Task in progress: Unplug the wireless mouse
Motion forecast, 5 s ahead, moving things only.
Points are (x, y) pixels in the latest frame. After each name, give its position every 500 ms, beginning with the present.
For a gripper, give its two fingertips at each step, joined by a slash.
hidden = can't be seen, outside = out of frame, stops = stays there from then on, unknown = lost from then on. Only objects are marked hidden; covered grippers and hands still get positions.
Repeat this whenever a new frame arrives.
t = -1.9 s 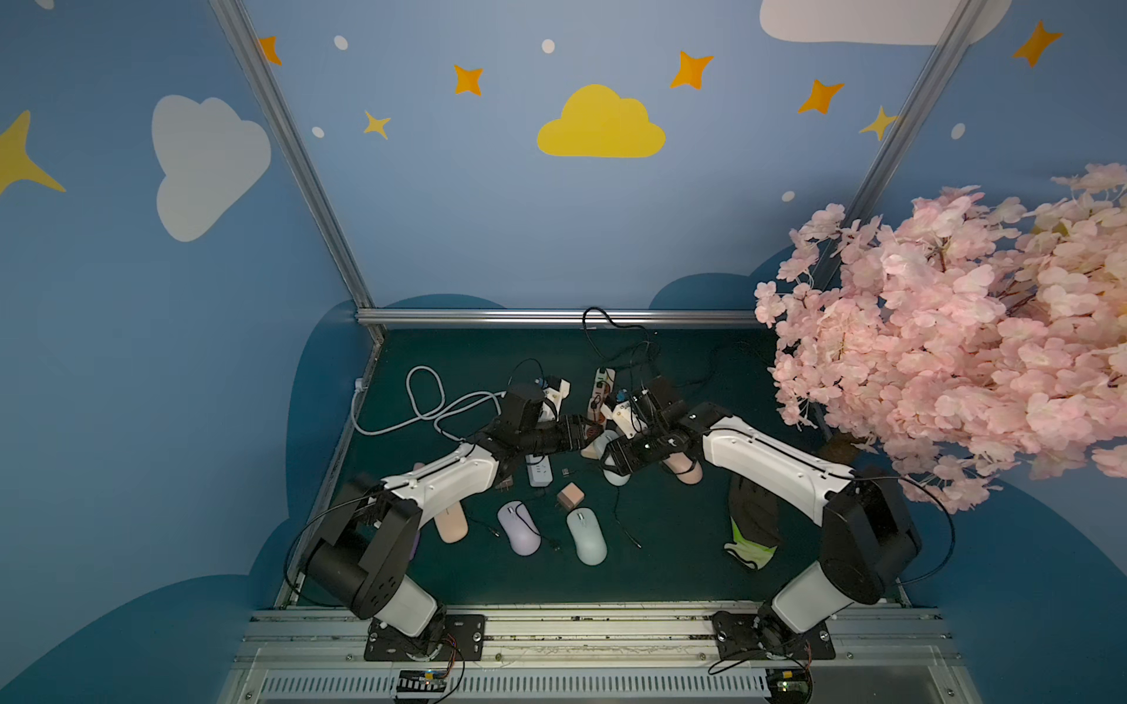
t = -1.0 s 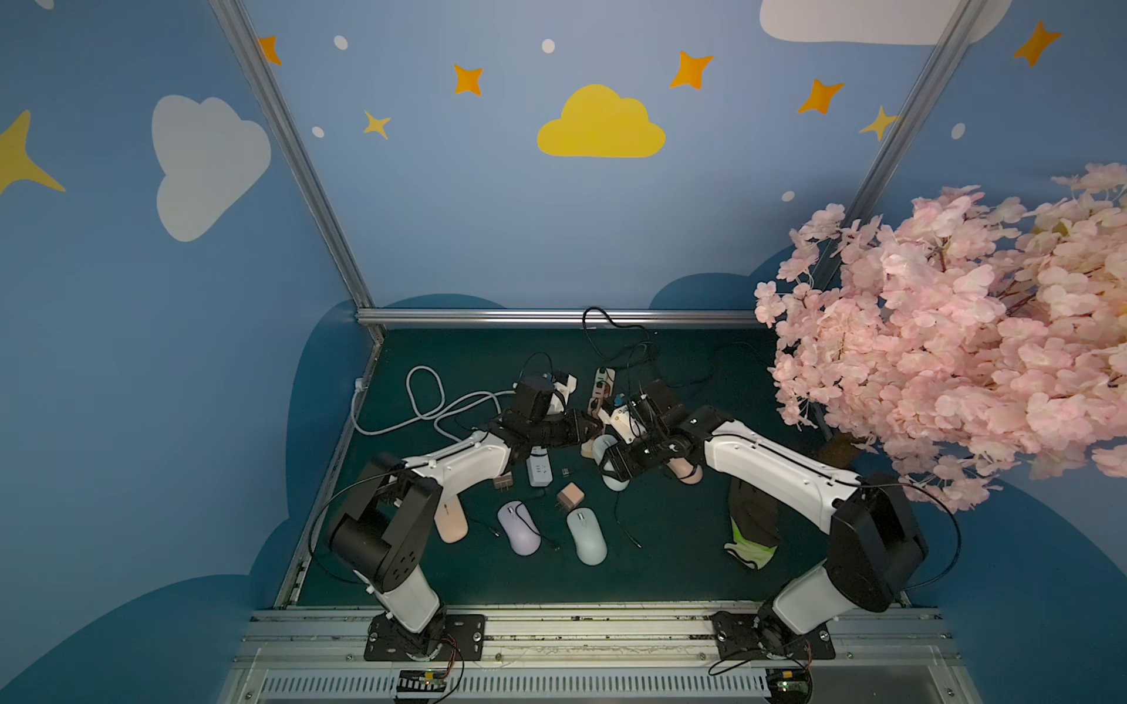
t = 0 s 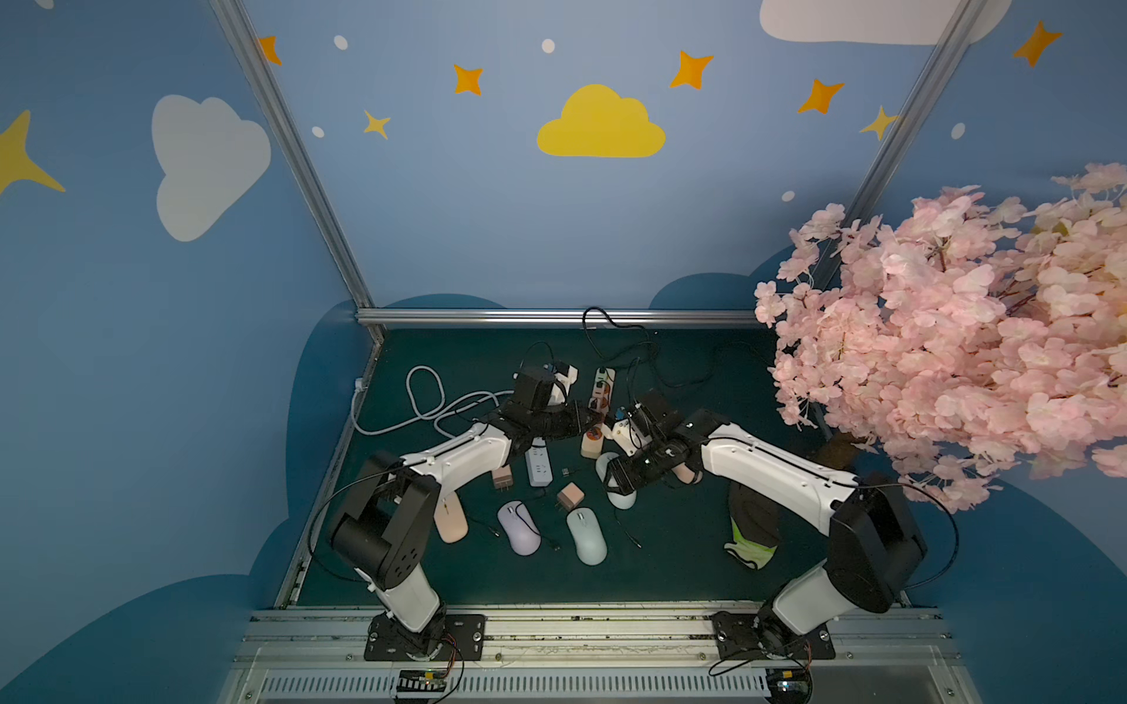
light blue mouse: (616, 480) (629, 495) (645, 505) (644, 513) (640, 522) (635, 530) stops
left gripper: (597, 415)/(595, 426) (595, 410)/(593, 422) (591, 416)/(589, 428) (589, 422)/(587, 435) (588, 429)/(586, 441) (587, 435)/(585, 448) (586, 445)/(583, 457) (592, 464)/(587, 478) (560, 453)/(556, 470) (538, 439)/(538, 456) (534, 436)/(534, 452)
right gripper: (604, 482)/(629, 486) (616, 498)/(641, 500) (633, 508)/(659, 506) (632, 516)/(658, 513) (626, 523)/(654, 520) (621, 530)/(649, 527) (618, 532)/(648, 525) (625, 492)/(633, 471) (600, 430)/(616, 429) (586, 413)/(610, 418) (582, 413)/(609, 418)

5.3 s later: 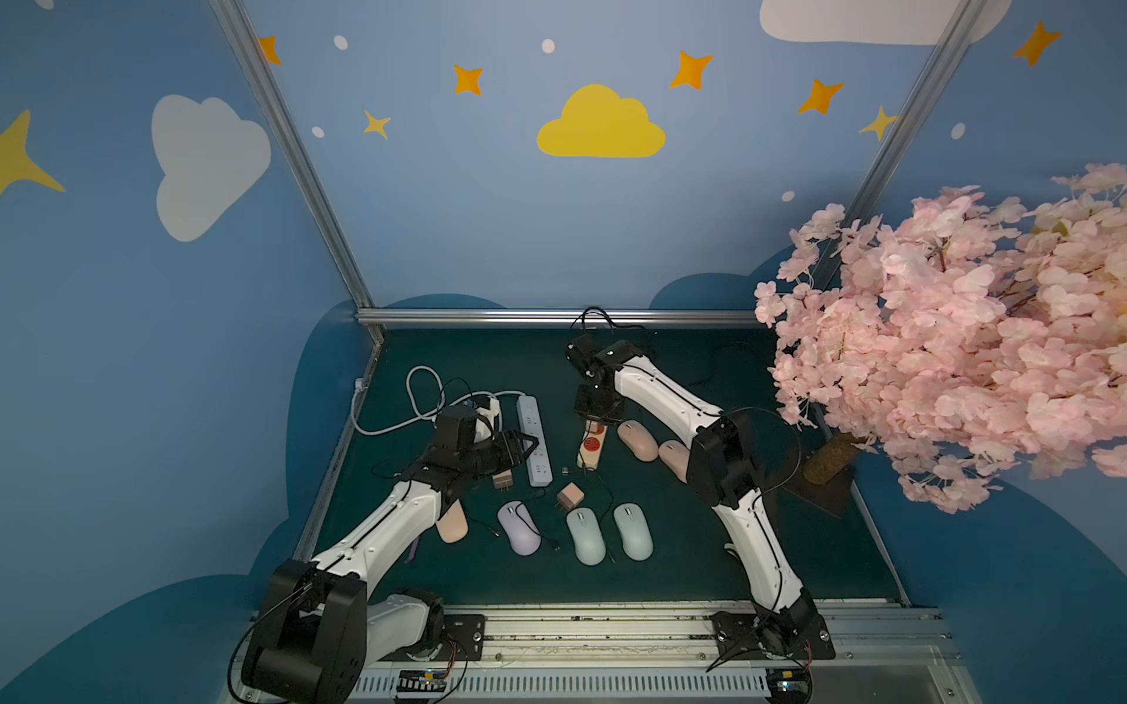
left gripper: (534, 436)/(534, 452) (535, 435)/(535, 451) (572, 426)/(570, 442) (579, 430)/(576, 445) (585, 433)/(582, 448) stops

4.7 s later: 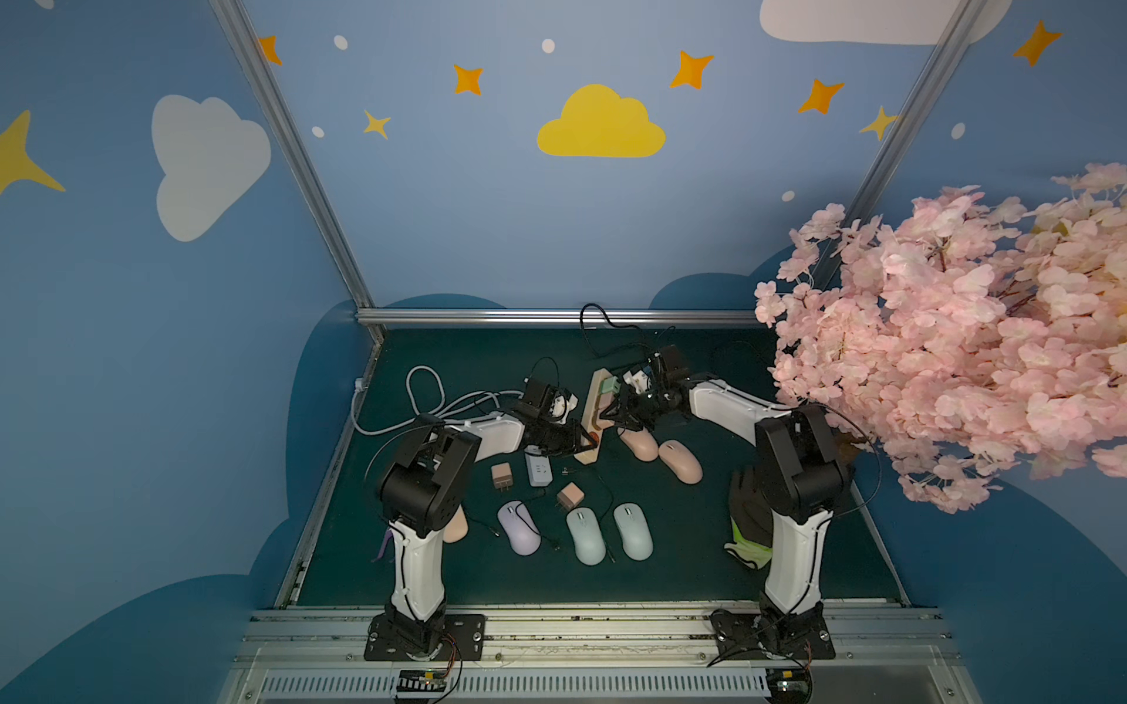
pink cube charger: (604, 414) (605, 413) (611, 409) (618, 405) (624, 405) (626, 405) (625, 408) (621, 413) (618, 416) stops
pink mouse: (637, 440) (637, 440) (637, 440) (637, 440) (633, 438) (623, 433) (617, 431) stops
left gripper: (590, 436)/(586, 451) (587, 435)/(584, 449) (578, 429)/(574, 443) (580, 427)/(576, 442) (575, 425)/(571, 442) (574, 419)/(571, 435) (581, 427)/(581, 441) (590, 445)/(593, 458) (599, 438)/(603, 451) (609, 425)/(612, 437) (614, 418)/(618, 430)
right gripper: (602, 408)/(608, 422) (603, 407)/(609, 422) (609, 402)/(614, 418) (618, 396)/(622, 414) (624, 396)/(627, 414) (627, 396)/(630, 414) (626, 400)/(628, 417) (621, 405)/(624, 421) stops

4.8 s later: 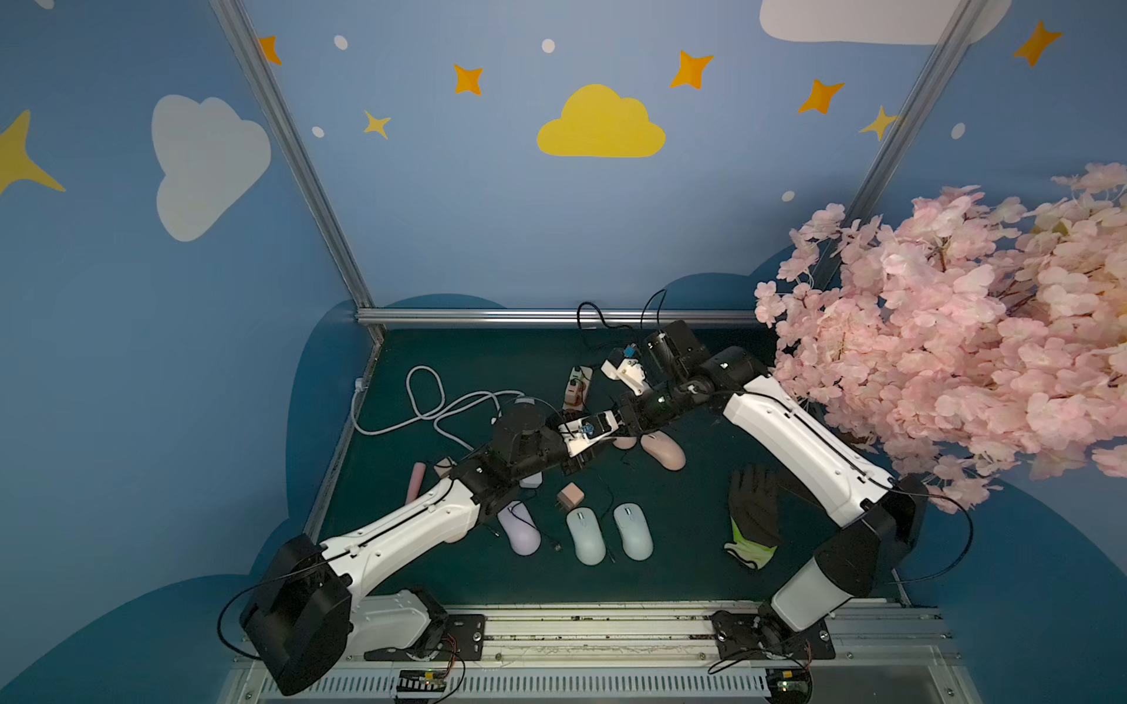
pink cube charger: (615, 421) (613, 423) (613, 424) (612, 424) (611, 424) (610, 425) hidden (574, 431) (568, 430) (557, 428) (557, 426)
left gripper: (615, 417)/(618, 429) (613, 418)/(617, 431) (613, 419)/(616, 431) (612, 419)/(615, 431) (611, 419)/(615, 431) (610, 420)/(614, 432) (602, 431)/(606, 444) (579, 433)/(589, 444) (562, 428)/(575, 439) (553, 426)/(569, 436) (551, 422)/(567, 433)
right gripper: (616, 412)/(622, 428) (622, 417)/(625, 429) (623, 421)/(625, 429) (621, 422)/(622, 429) (620, 423)/(622, 429) (620, 425)/(622, 430) (635, 422)/(636, 427) (652, 442)/(655, 447) (656, 477)/(660, 481) (653, 509)/(660, 510) (636, 523)/(643, 526)

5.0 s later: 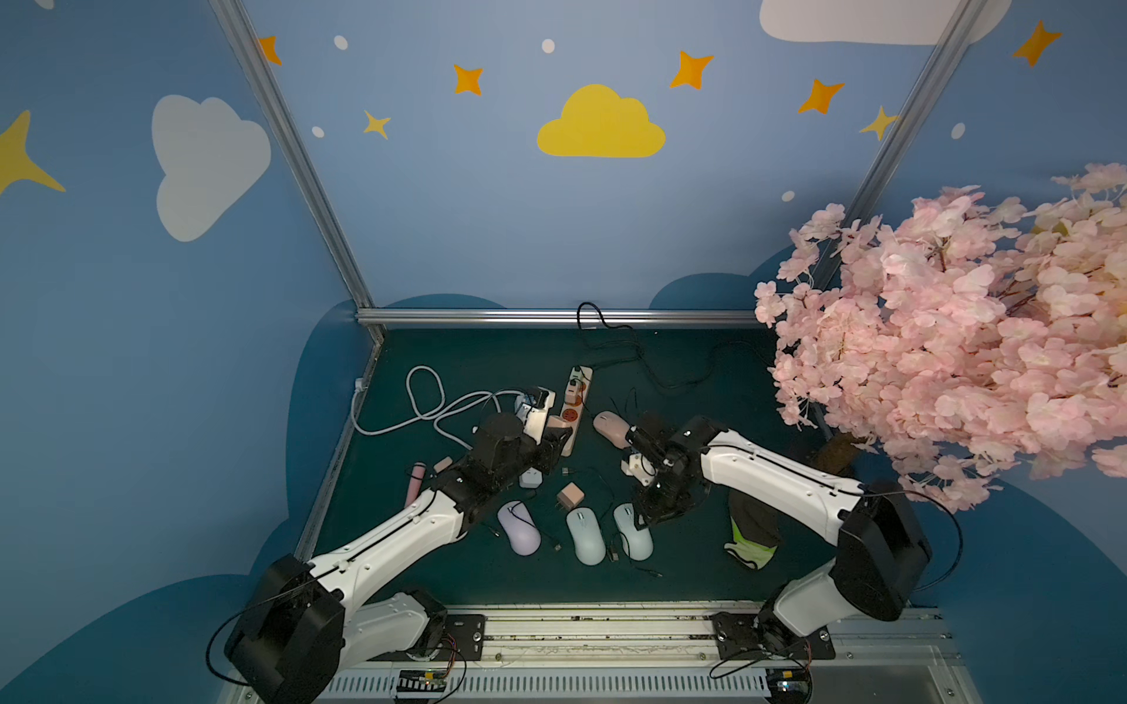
pink cube charger: (557, 426) (581, 436) hidden hidden hidden (629, 484) stops
left gripper: (551, 422)/(567, 433) (575, 431)/(590, 443) (622, 470)/(618, 486) (638, 474)/(623, 488) (638, 474)/(623, 487) (637, 475)/(622, 489) (595, 452)/(587, 468) (558, 431)/(557, 449) (557, 429)/(555, 447) stops
right gripper: (636, 523)/(643, 526) (639, 524)/(649, 529) (674, 481)/(682, 492) (693, 476)/(702, 489) (690, 475)/(698, 489) (683, 472)/(690, 486) (638, 442)/(649, 456) (599, 417)/(613, 429) (600, 421)/(620, 428) (599, 426)/(622, 426) (594, 431)/(619, 429)

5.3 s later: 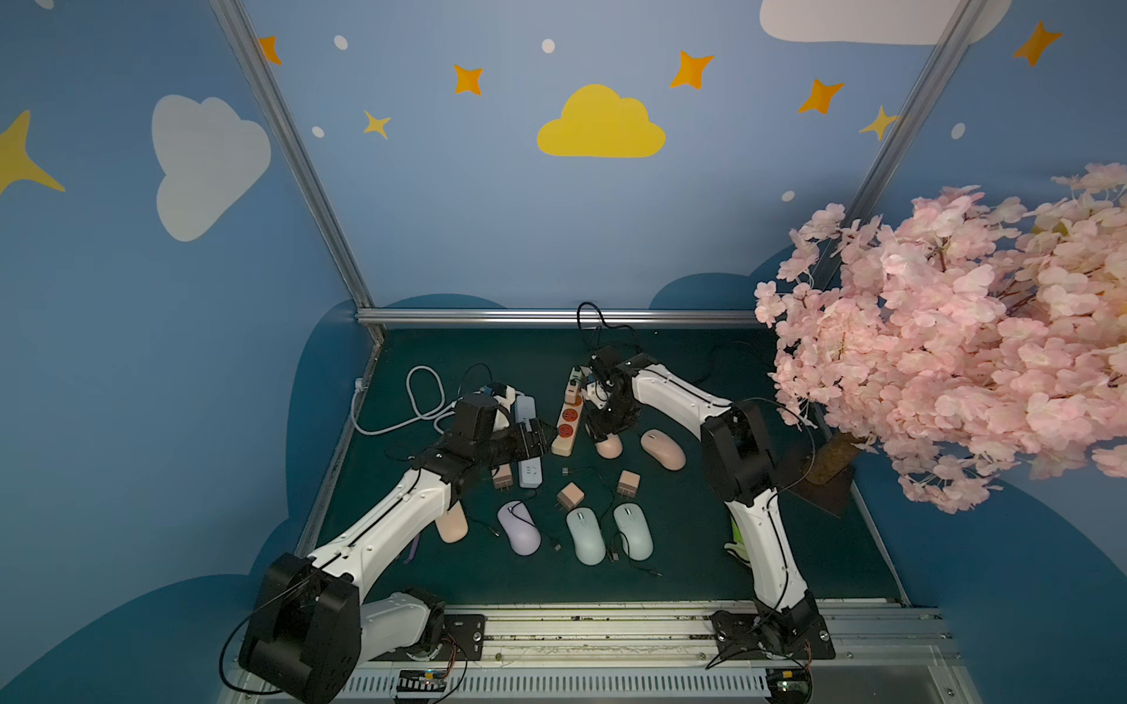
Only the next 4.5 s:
pink mouse: (606, 436) (606, 436) (608, 443) (607, 445) (604, 445) (603, 444) (604, 446) (605, 448) (606, 450) (615, 469)
left gripper: (549, 424)/(548, 445) (546, 422)/(544, 444) (559, 416)/(557, 434) (577, 406)/(574, 422) (583, 404)/(580, 420) (586, 402)/(583, 416) (586, 399)/(583, 413) (584, 398)/(583, 413) (582, 398)/(582, 414) (574, 395)/(575, 409)
right gripper: (592, 435)/(618, 431) (592, 435)/(618, 431) (594, 442)/(620, 439) (594, 445)/(619, 444) (593, 445)/(617, 445) (592, 444)/(616, 445) (593, 446)/(617, 448) (593, 448)/(618, 450) (594, 452)/(619, 454) (603, 472)/(628, 470)

